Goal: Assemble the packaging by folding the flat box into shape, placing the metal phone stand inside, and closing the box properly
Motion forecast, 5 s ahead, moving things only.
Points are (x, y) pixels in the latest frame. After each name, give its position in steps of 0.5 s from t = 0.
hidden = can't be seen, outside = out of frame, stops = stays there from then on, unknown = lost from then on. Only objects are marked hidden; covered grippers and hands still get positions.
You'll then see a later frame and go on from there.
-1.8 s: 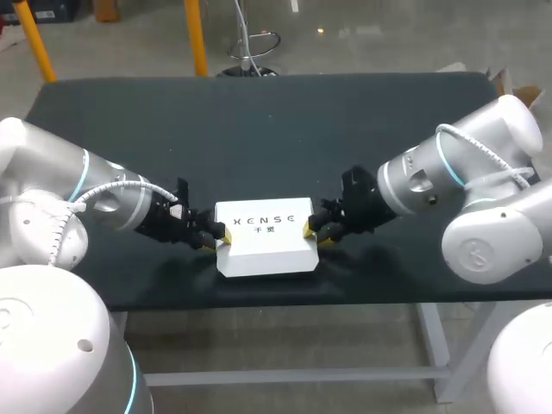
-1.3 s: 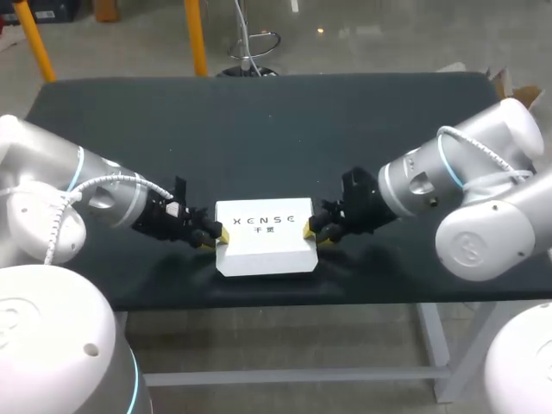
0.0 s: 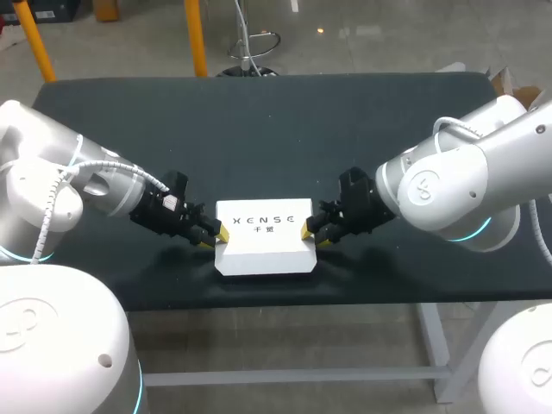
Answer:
robot's left gripper: (216, 238) (218, 236) (218, 234) (217, 232) (217, 231) (218, 230) (218, 230) (218, 230) (218, 228) (218, 226) (218, 222)
robot's right gripper: (314, 237) (313, 235) (313, 233) (313, 231) (313, 230) (315, 229) (316, 229) (317, 228) (318, 227) (318, 224) (318, 221)

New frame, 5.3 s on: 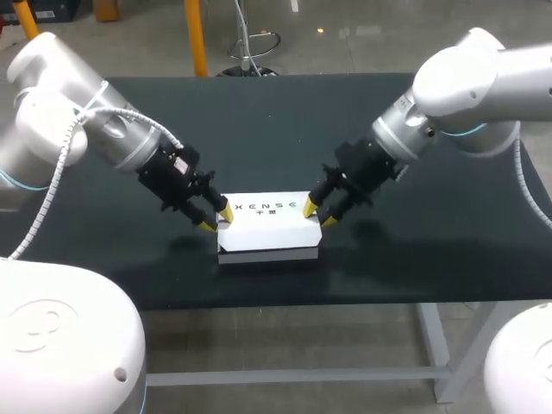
robot's left gripper: (219, 220) (219, 217) (218, 214) (219, 211) (219, 211) (217, 212) (215, 208) (214, 205) (213, 205) (213, 202) (213, 198)
robot's right gripper: (317, 218) (317, 214) (316, 212) (316, 210) (314, 209) (312, 209) (310, 207) (309, 204) (307, 201) (306, 199) (305, 197)

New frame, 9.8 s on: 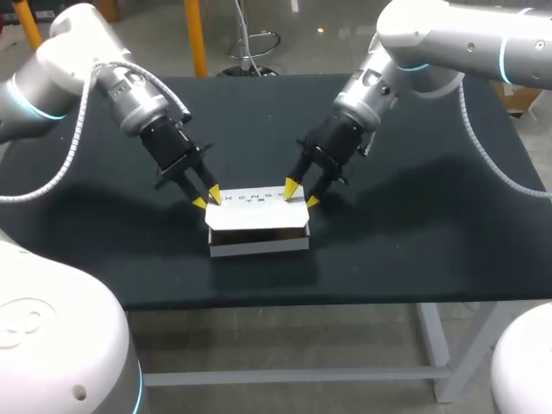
robot's left gripper: (211, 202) (212, 202) (212, 205) (211, 205) (205, 199) (202, 192) (202, 183) (209, 175) (208, 178) (216, 182) (217, 199)

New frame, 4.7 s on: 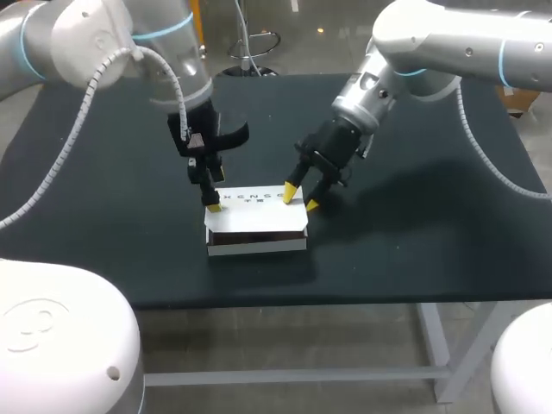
robot's left gripper: (217, 190) (221, 199) (226, 206) (229, 209) (230, 209) (233, 212) (234, 216) (233, 218) (234, 221) stops

